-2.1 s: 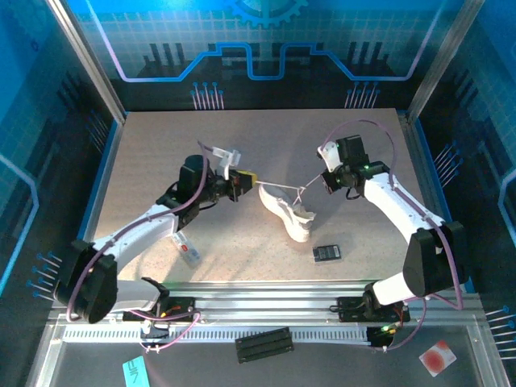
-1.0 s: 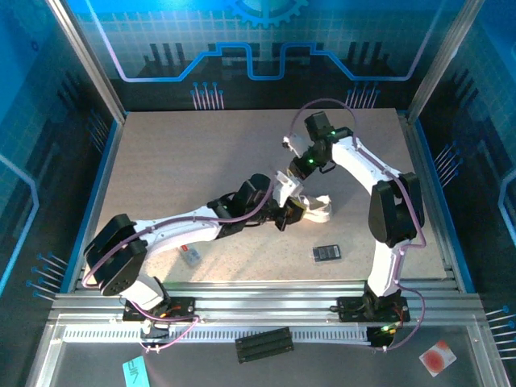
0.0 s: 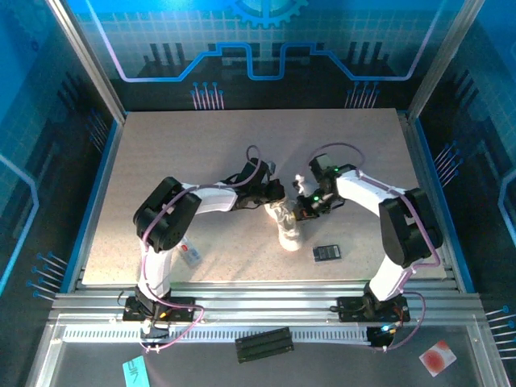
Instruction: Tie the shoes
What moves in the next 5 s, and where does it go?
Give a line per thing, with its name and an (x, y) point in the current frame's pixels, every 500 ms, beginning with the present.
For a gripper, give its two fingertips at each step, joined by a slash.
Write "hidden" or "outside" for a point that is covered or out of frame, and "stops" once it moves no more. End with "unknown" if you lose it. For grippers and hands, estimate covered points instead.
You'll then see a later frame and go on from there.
white lace-up sneaker: (283, 219) (281, 219) (280, 219) (279, 219) (279, 219) (279, 219) (279, 219) (279, 219) (277, 218) (272, 217) (268, 216)
robot's left gripper: (282, 193)/(283, 193) (277, 172)/(277, 172) (290, 202)/(290, 202) (311, 212)/(320, 223) (256, 183)/(264, 198) (255, 198)/(259, 214) (263, 197)/(264, 212) (268, 200)/(269, 215) (262, 212)/(262, 212) (247, 208)/(247, 208) (235, 206)/(235, 206)
robot's right gripper: (296, 219)/(296, 219) (285, 194)/(285, 194) (276, 177)/(276, 177) (260, 179)/(268, 174) (304, 210)/(314, 198) (301, 229)/(305, 214) (299, 218)/(299, 218) (303, 209)/(303, 209) (311, 209)/(311, 209) (327, 203)/(327, 203) (335, 206)/(335, 206)

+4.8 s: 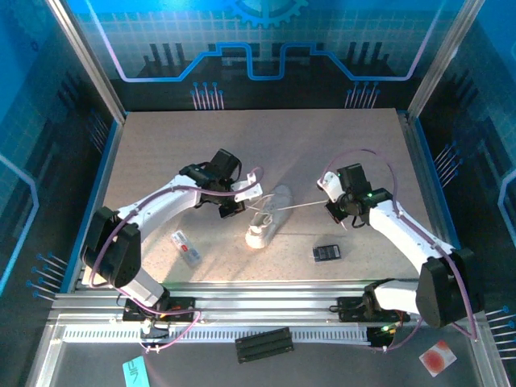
robot's left gripper: (242, 208)/(242, 208) (232, 209)/(232, 209) (235, 220)/(235, 220) (252, 230)/(253, 230) (253, 227)/(253, 227) (238, 208)/(238, 208) (257, 235)/(257, 235) (254, 229)/(254, 229) (238, 215)/(238, 215) (249, 223)/(249, 223) (263, 225)/(263, 225)
robot's right gripper: (334, 204)/(334, 204) (339, 210)/(339, 210) (309, 201)/(309, 201) (282, 212)/(282, 212) (280, 193)/(280, 193) (273, 186)/(273, 186) (283, 167)/(283, 167) (308, 174)/(308, 174) (315, 211)/(315, 211) (276, 220)/(279, 220) (274, 203)/(277, 203)

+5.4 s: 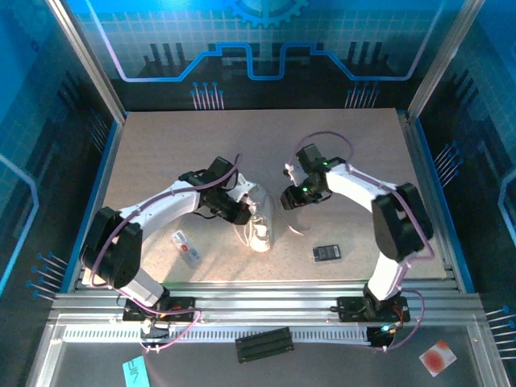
white lace-up sneaker: (258, 218) (257, 218) (253, 215) (248, 212) (248, 212) (248, 212) (248, 212) (248, 211) (248, 210) (250, 211) (252, 208)
robot's left gripper: (249, 221)/(249, 221) (244, 205)/(244, 205) (252, 202)/(252, 202) (250, 200)/(250, 200) (236, 188)/(240, 195) (236, 199)/(239, 208) (242, 201)/(242, 201) (240, 191)/(240, 191) (247, 199)/(247, 199) (257, 199)/(257, 199) (255, 198)/(255, 198)
robot's right gripper: (285, 205)/(295, 202) (267, 208)/(276, 198) (251, 211)/(256, 202) (249, 203)/(249, 203) (248, 203)/(248, 203) (248, 203)/(248, 203) (248, 203)/(248, 203) (268, 202)/(276, 197) (271, 211)/(277, 209) (274, 208)/(274, 208) (263, 161)/(263, 161)

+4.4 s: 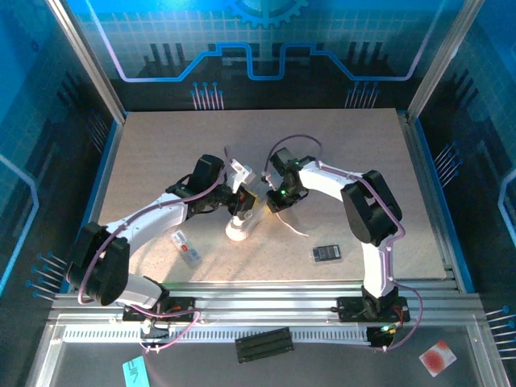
robot's left gripper: (258, 200)/(258, 200) (255, 197)/(255, 197) (256, 202)/(256, 202) (244, 196)/(244, 196) (233, 195)/(233, 195) (234, 197)/(234, 197) (242, 198)/(242, 198) (250, 190)/(250, 190) (254, 188)/(254, 188) (253, 186)/(253, 186) (228, 186)/(233, 186)
robot's right gripper: (273, 209)/(274, 208) (270, 168)/(270, 168) (219, 184)/(224, 179) (260, 167)/(271, 163) (242, 233)/(258, 222) (240, 222)/(256, 212) (257, 216)/(269, 209) (258, 206)/(271, 195) (246, 205)/(259, 191) (249, 192)/(249, 192) (250, 193)/(250, 193)

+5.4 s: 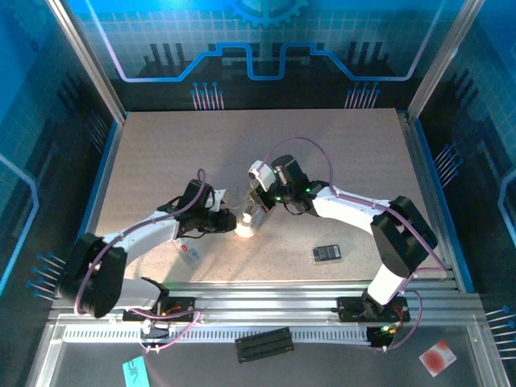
robot's left gripper: (234, 224)/(236, 224) (258, 226)/(262, 227) (221, 198)/(226, 198) (228, 186)/(236, 185) (228, 188)/(231, 197) (240, 190)/(239, 200) (246, 196)/(246, 201) (235, 187)/(236, 191) (241, 191)/(241, 199) (248, 190)/(248, 196) (240, 186)/(240, 186)
robot's right gripper: (252, 193)/(252, 193) (257, 191)/(257, 191) (253, 191)/(253, 191) (255, 193)/(255, 193) (255, 195)/(255, 195) (257, 197)/(257, 197) (259, 199)/(259, 199) (262, 198)/(262, 198) (264, 198)/(264, 198) stops

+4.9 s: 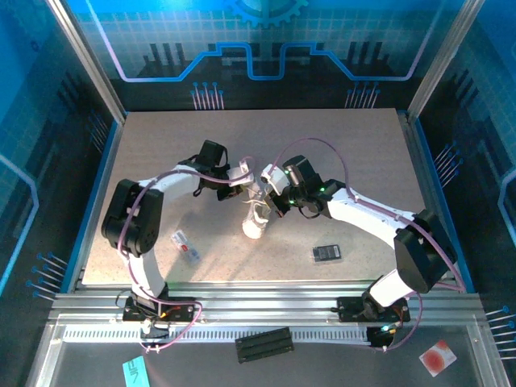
robot's left gripper: (242, 188)/(242, 188) (239, 178)/(239, 178) (246, 203)/(246, 203) (247, 209)/(256, 204) (205, 196)/(229, 199) (223, 213)/(234, 222) (235, 217)/(239, 223) (244, 192)/(244, 192) (249, 206)/(249, 206) (256, 193)/(256, 193) (258, 191)/(258, 190)
robot's right gripper: (267, 199)/(267, 199) (265, 196)/(265, 196) (258, 196)/(258, 196) (254, 193)/(254, 193) (254, 192)/(254, 192) (253, 191)/(253, 191) (254, 190)/(254, 190) (254, 189)/(254, 189) (256, 186)/(256, 186) stops

